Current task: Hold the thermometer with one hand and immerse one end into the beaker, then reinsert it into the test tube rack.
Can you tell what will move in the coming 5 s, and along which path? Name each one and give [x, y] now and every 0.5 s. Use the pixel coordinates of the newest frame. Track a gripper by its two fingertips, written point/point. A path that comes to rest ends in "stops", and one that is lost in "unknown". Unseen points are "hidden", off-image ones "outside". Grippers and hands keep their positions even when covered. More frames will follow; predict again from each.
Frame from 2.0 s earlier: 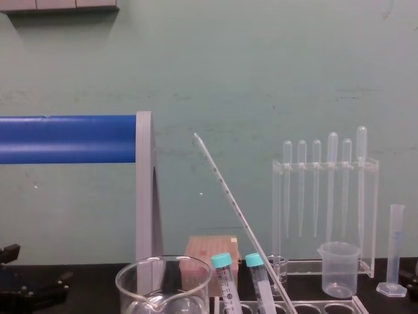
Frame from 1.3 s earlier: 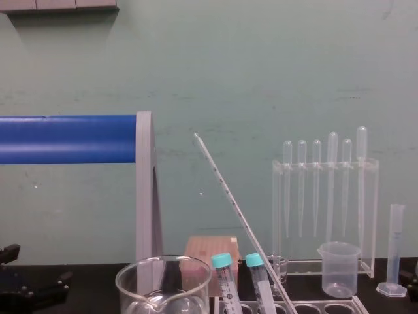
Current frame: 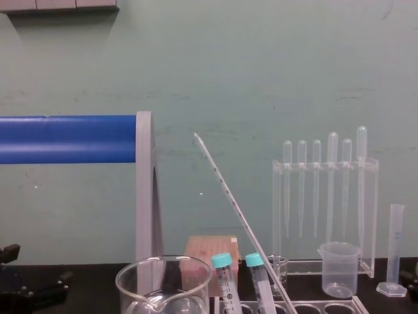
glass thermometer: [263, 255] [263, 255] [263, 255] [263, 255] [263, 255] [263, 255] [263, 255] [263, 255] [266, 241] [280, 141] [237, 42]
right black gripper: [402, 276]/[417, 252] [372, 220]/[402, 203] [296, 177]/[324, 162] [228, 193]/[257, 175] [214, 203]/[246, 185] [207, 208]/[236, 192] [213, 205]/[232, 194] [222, 201]/[232, 196] [230, 182]/[238, 179] [261, 69]/[268, 67] [236, 0]/[243, 0]

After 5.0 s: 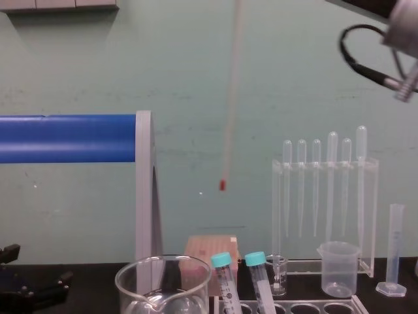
glass thermometer: [237, 42] [205, 103] [174, 164] [155, 203] [155, 211] [155, 215] [156, 215] [158, 216] stops
right black gripper: [236, 0]/[243, 0] [198, 55]/[205, 54] [160, 109]/[166, 107] [137, 145]/[143, 142] [137, 152]/[144, 150] [137, 156]/[144, 154] [137, 157]/[144, 154] [137, 157]/[145, 155] stops

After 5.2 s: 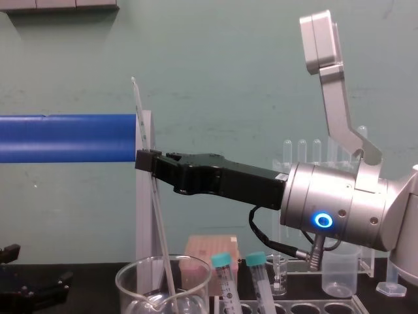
glass thermometer: [159, 218] [159, 220] [159, 220] [159, 221] [158, 221] [158, 221] [196, 176] [245, 120] [293, 63] [293, 115] [293, 167]
right black gripper: [139, 160]/[146, 158] [138, 161]/[146, 158] [138, 162]/[145, 159] [138, 163]/[145, 160] [137, 163]/[144, 160] [136, 162]/[143, 160] [179, 116]/[186, 114] [233, 58]/[240, 57] [287, 0]/[294, 0] [282, 54]/[288, 53] [276, 108]/[283, 106]

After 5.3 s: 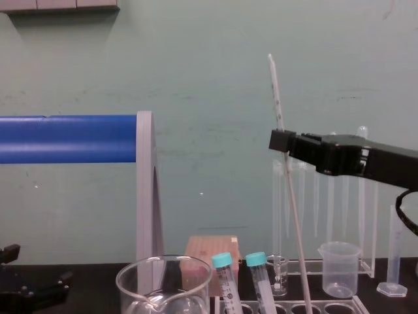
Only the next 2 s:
glass thermometer: [293, 198] [287, 219] [283, 238] [283, 256] [284, 264]
right black gripper: [273, 140]/[280, 137] [265, 161]/[272, 159] [257, 174]/[268, 170] [250, 176]/[269, 167] [248, 172]/[277, 162]

